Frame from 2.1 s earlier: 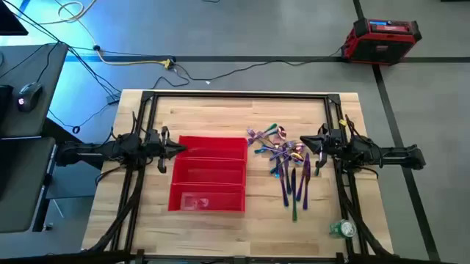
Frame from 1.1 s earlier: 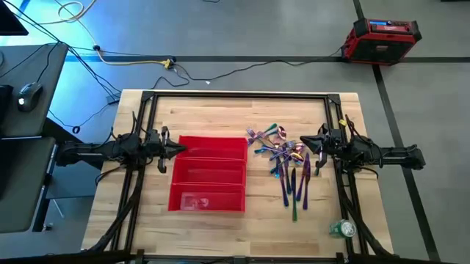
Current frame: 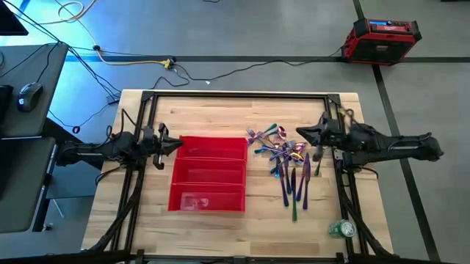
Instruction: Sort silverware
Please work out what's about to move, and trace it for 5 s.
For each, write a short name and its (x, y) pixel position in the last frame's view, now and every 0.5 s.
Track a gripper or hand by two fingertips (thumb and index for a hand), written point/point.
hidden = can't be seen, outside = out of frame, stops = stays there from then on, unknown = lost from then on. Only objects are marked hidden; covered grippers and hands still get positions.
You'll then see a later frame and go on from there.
iridescent fork: (282, 151) (282, 151) (282, 151) (283, 151) (284, 152) (286, 152) (268, 152) (238, 150) (220, 150) stops
iridescent gold spoon: (287, 158) (287, 158) (287, 158) (290, 157) (295, 154) (300, 151) stops
iridescent knife: (283, 183) (283, 183) (283, 183) (286, 183) (291, 183) (296, 183) stops
green-handled knife: (294, 194) (294, 194) (294, 194) (297, 194) (302, 194) (307, 193) stops
iridescent knife: (303, 177) (303, 177) (303, 177) (305, 177) (309, 177) (313, 177) stops
purple knife: (306, 185) (306, 185) (306, 185) (309, 185) (313, 185) (317, 185) stops
robot's left gripper: (184, 142)/(184, 142) (182, 135)/(182, 135) (182, 129)/(182, 129) (185, 132)/(185, 132) (185, 132)/(185, 132) (186, 133)/(186, 133) (185, 133)/(185, 133) (186, 135)/(186, 135) stops
robot's right gripper: (295, 130)/(295, 130) (282, 155)/(284, 150) (274, 161)/(281, 156) (273, 161)/(278, 157) (281, 159)/(281, 159) (290, 160)/(290, 160) (264, 147)/(264, 147) (224, 148)/(224, 148) (221, 150)/(221, 150) (221, 151)/(221, 148) (236, 153)/(236, 149)

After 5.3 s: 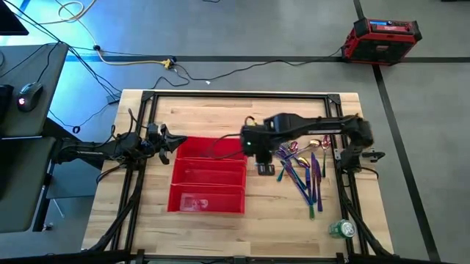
iridescent fork: (264, 146) (264, 146) (264, 145) (262, 141) (254, 132) (225, 136) (220, 149) (221, 151) stops
iridescent fork: (273, 153) (273, 153) (273, 153) (277, 143) (283, 127) stops
iridescent spoon: (286, 150) (286, 150) (286, 150) (291, 143) (296, 135) (291, 134) stops
iridescent spoon: (287, 161) (287, 161) (287, 161) (289, 158) (290, 152) stops
robot's right gripper: (257, 159)/(257, 155) (263, 144)/(263, 140) (263, 148)/(264, 142) (266, 143)/(266, 143) (256, 120)/(256, 120) (218, 141)/(218, 141) (217, 151)/(217, 151) (216, 152)/(216, 150) (228, 158)/(227, 152) (251, 156)/(251, 150) (255, 152)/(256, 147)

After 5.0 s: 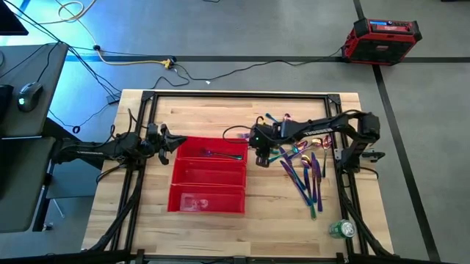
iridescent fork: (261, 149) (261, 149) (261, 147) (246, 137) (230, 130) (224, 143) (221, 151) stops
iridescent fork: (258, 133) (258, 133) (258, 133) hidden hidden hidden hidden (267, 125) stops
robot's right gripper: (255, 152)/(256, 147) (257, 150)/(258, 145) (257, 146)/(257, 146) (258, 129)/(258, 129) (223, 133)/(223, 133) (216, 151)/(216, 151) (219, 153)/(220, 149) (215, 145)/(214, 138) (250, 136)/(250, 129) (263, 136)/(264, 130) (264, 135)/(265, 131)

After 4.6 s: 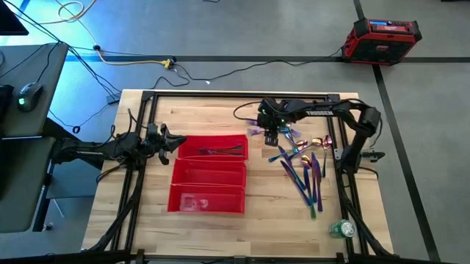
iridescent fork: (266, 132) (265, 128) (265, 125) (250, 135) (235, 145) (225, 151) (224, 152) stops
robot's right gripper: (264, 135)/(265, 130) (265, 134)/(265, 132) (264, 120)/(264, 120) (225, 132)/(225, 132) (219, 151)/(219, 151) (216, 151)/(217, 146) (237, 137)/(237, 130) (257, 156)/(258, 151) (249, 159)/(250, 154) (252, 153)/(254, 147) (260, 127)/(262, 122)

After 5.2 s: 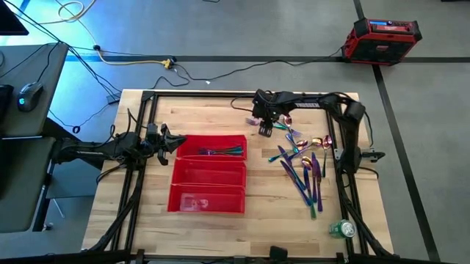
iridescent fork: (267, 123) (267, 124) (250, 125) (239, 134) (228, 144) (220, 151) stops
iridescent fork: (283, 125) (283, 125) (283, 125) (283, 125) (283, 125) (283, 125) (283, 125) (283, 125) (279, 122) (273, 119) (271, 119)
iridescent spoon: (291, 134) (291, 134) (291, 134) (291, 134) (291, 134) (291, 134) (291, 134) (291, 134) (285, 135) (278, 135) (274, 135)
iridescent gold spoon: (298, 150) (298, 150) (298, 150) (298, 150) (298, 150) (298, 150) (298, 150) (298, 150) (295, 153) (291, 157) (288, 159)
robot's right gripper: (262, 126)/(264, 121) (264, 123)/(264, 123) (247, 124)/(247, 124) (216, 141)/(216, 141) (216, 151)/(216, 149) (224, 150)/(224, 146) (260, 135)/(261, 131) (274, 122)/(276, 119) (283, 127)/(284, 123) (281, 127)/(282, 127) (269, 121)/(271, 120)

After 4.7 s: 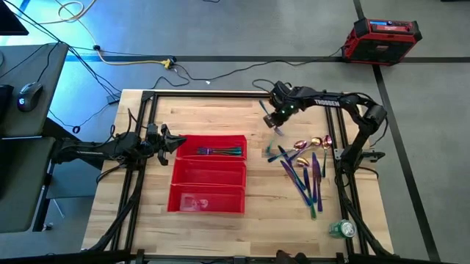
iridescent fork: (271, 118) (272, 120) (272, 122) (273, 125) (270, 125) (292, 104) (275, 107) (257, 111) (220, 139) (222, 151) (220, 150)
iridescent spoon: (275, 136) (273, 135) (271, 135) (269, 134) (261, 128) (281, 117) (275, 134) (268, 150) stops
human hand: outside outside outside (306, 260)/(293, 242) (317, 261)/(297, 261) outside outside outside outside outside outside
robot's right gripper: (272, 123)/(272, 123) (268, 123)/(271, 120) (269, 124)/(266, 120) (269, 125)/(266, 123) (272, 124)/(272, 124) (292, 103)/(292, 103) (298, 98)/(298, 98) (255, 112)/(255, 112) (219, 142)/(219, 142) (220, 152)/(220, 152) (216, 150)/(216, 144)

